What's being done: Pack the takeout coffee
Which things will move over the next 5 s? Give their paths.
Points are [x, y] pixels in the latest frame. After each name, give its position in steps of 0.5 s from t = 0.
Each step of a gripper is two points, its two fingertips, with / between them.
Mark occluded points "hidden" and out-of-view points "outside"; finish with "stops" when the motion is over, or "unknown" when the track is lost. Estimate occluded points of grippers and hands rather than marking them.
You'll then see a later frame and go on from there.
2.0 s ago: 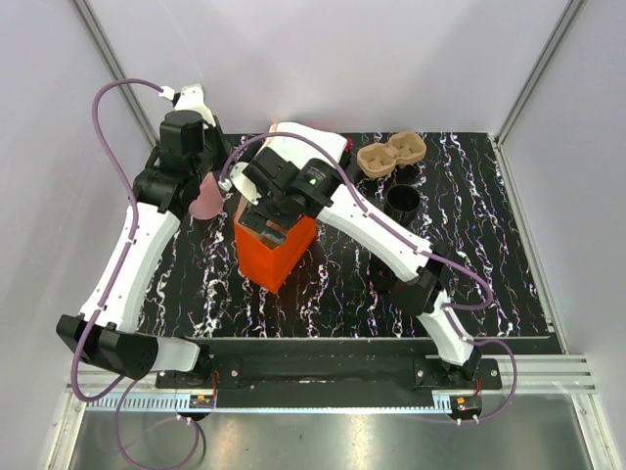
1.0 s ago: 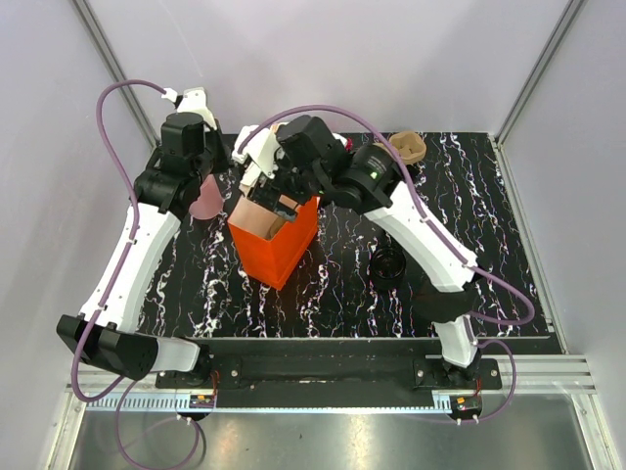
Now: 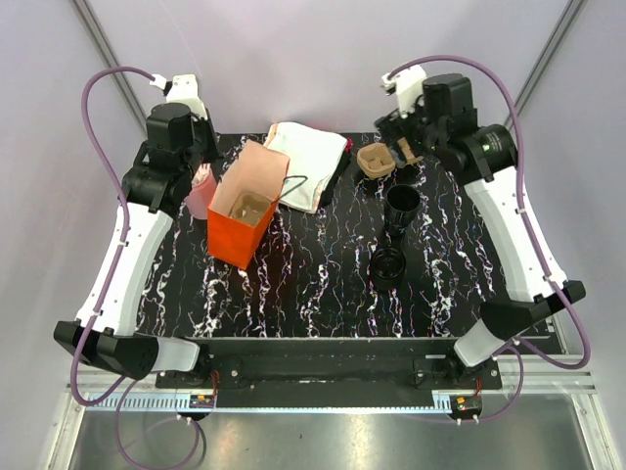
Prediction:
orange paper bag: [245, 206] [257, 209] [273, 212] [261, 211] [248, 210] [236, 209] [228, 211] [220, 213] [214, 214] stops
pink cup of straws: [202, 194] [202, 194] [201, 194] [198, 192] [196, 191] [193, 189] [190, 184] [186, 180] stops
robot's left gripper: [214, 137]/[215, 136] [231, 137]/[231, 137] [253, 139]/[253, 139] [248, 148]/[250, 148] [231, 148]/[231, 148] [191, 142]/[191, 142] [165, 146]/[166, 146] [145, 145]/[182, 142] [173, 110]/[216, 126] [287, 175]/[311, 205] [290, 200]/[311, 229]
robot's right gripper: [396, 145]/[431, 121] [405, 182]/[436, 164] [414, 174]/[447, 159] [421, 175]/[451, 163] [418, 189]/[445, 178] [416, 191]/[442, 180] [415, 191]/[441, 180] [414, 193]/[440, 182] [420, 194]/[444, 186] [415, 194]/[427, 191] [417, 194]/[423, 192]

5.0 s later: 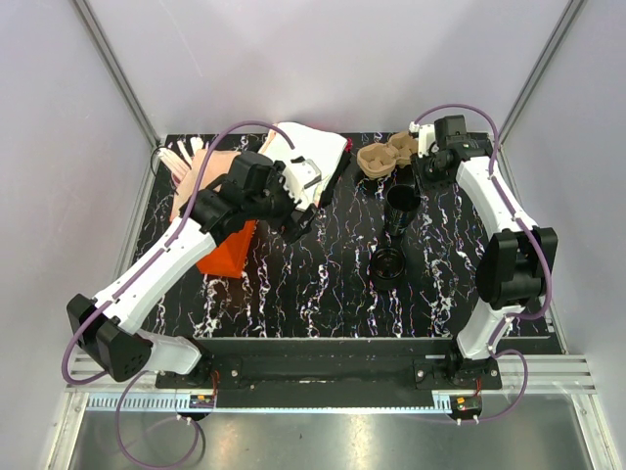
stack of black cups: [400, 211] [400, 211] [400, 211] [400, 210] [402, 210] [404, 208] [416, 204] [431, 202] [447, 200] stops
dark translucent cup: [401, 207] [401, 207] [401, 207] [401, 206] [404, 206] [406, 203] [418, 199] [433, 197] [449, 195] [449, 194] [451, 186]
robot's right gripper: [417, 194]/[423, 192] [416, 194]/[421, 193] [416, 195]/[419, 194] [418, 195]/[418, 195] [422, 194]/[422, 194] [425, 192]/[425, 192] [437, 189]/[437, 189] [454, 188]/[454, 188] [469, 187]/[469, 187] [470, 186]/[470, 186] [471, 176]/[471, 176]

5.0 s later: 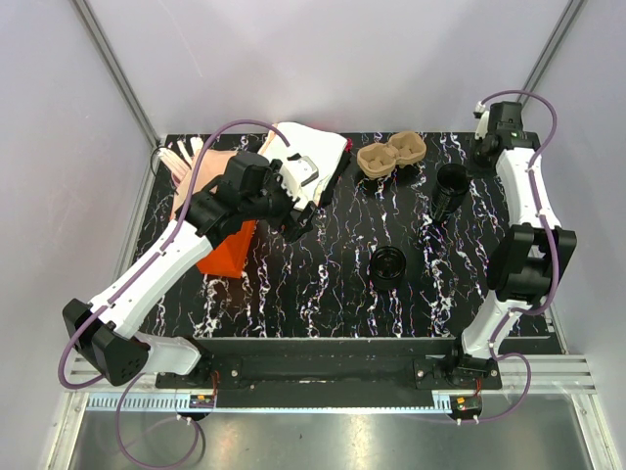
dark translucent cup: [451, 186] [454, 172] [456, 147] [386, 177] [341, 207] [329, 224] [327, 229] stops
robot's left gripper: [291, 199]/[313, 227] [291, 199]/[313, 227] [288, 192]/[311, 220] [268, 176]/[294, 202] [269, 178]/[294, 206] [272, 179]/[295, 208] stops
robot's right gripper: [471, 177]/[471, 177] [474, 165]/[474, 165] [476, 142]/[476, 142] [401, 154]/[401, 154] [351, 197]/[351, 197] [340, 211]/[340, 211] [338, 216]/[338, 216] [333, 219]/[347, 209] [356, 207]/[379, 191] [390, 252]/[412, 240] [388, 262]/[405, 253]

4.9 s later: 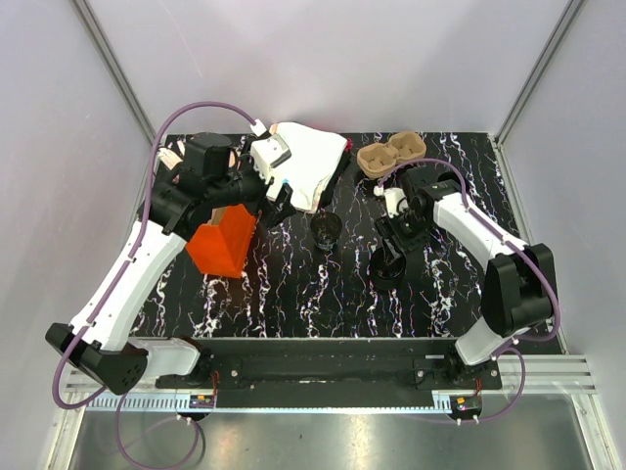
stack of black lids: [387, 267] [387, 267] [388, 268] [410, 261] [421, 259] [427, 260] stops
black lid: [387, 262] [387, 262] [388, 263] [415, 255] [426, 253] [432, 253] [437, 251] [444, 246] [447, 241] [431, 208] [385, 201]
robot's left gripper: [274, 180]/[297, 210] [275, 180]/[297, 210] [276, 181]/[298, 211] [276, 182]/[299, 211] [278, 182]/[300, 212] [278, 182]/[300, 212] [278, 182]/[300, 212] [278, 183]/[300, 212] [278, 183]/[300, 212] [278, 183]/[300, 212] [306, 185]/[328, 211]
robot's right gripper: [388, 262]/[405, 253] [388, 264]/[402, 259] [391, 263]/[400, 259] [421, 254]/[429, 252] [440, 251]/[449, 250] [445, 252]/[451, 251] [451, 249]/[452, 249] [459, 245]/[460, 245] [461, 242]/[461, 242] [458, 201]/[458, 201] [397, 191]/[397, 191]

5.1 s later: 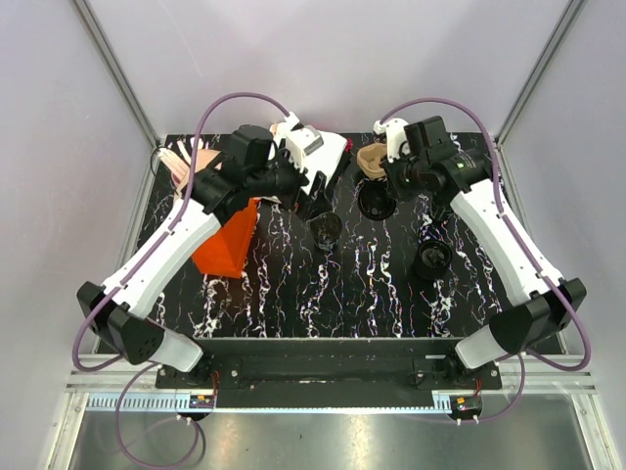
black lid: [377, 201] [364, 201] [359, 202] [354, 205] hidden hidden hidden hidden [519, 205] stops
robot's left gripper: [310, 184]/[332, 207] [329, 182]/[352, 197] [344, 191]/[356, 199] [348, 192]/[351, 194] [306, 178]/[309, 180] [289, 179]/[294, 182] [293, 182]/[309, 195] [291, 184]/[313, 201] stops
robot's right gripper: [391, 192]/[391, 192] [376, 190]/[376, 190] [371, 192]/[371, 192] [365, 195]/[378, 185] [401, 218]/[423, 202] [412, 228]/[434, 214] [465, 206]/[492, 199] [448, 224]/[471, 218] [443, 249]/[458, 245] [446, 257]/[457, 254] [446, 254]/[453, 252]

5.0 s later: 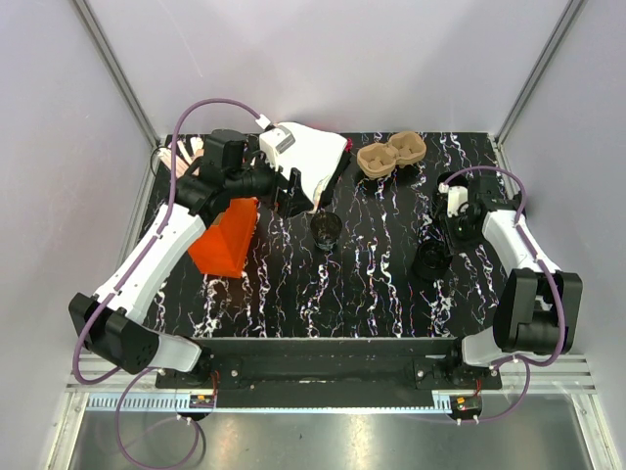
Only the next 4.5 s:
black lid: [433, 257] [436, 253] [420, 226] [388, 213] [356, 206] [347, 212] [341, 213] [328, 207] [297, 193] [274, 186]
robot's left gripper: [292, 187]/[314, 205] [291, 188]/[313, 207] [300, 193]/[321, 212] [321, 204]/[339, 219] [326, 203]/[343, 216] [332, 207]/[347, 217] [338, 208]/[342, 211] [335, 206]/[338, 207] [288, 182]/[291, 184] [265, 176]/[269, 178]
robot's right gripper: [447, 254]/[453, 252] [450, 249]/[451, 249] [444, 221]/[445, 220] [394, 195]/[395, 194] [367, 195]/[368, 194] [358, 200]/[358, 200] [352, 200]/[353, 199] [349, 203]/[365, 187] [370, 216]/[388, 196] [396, 251]/[409, 234]

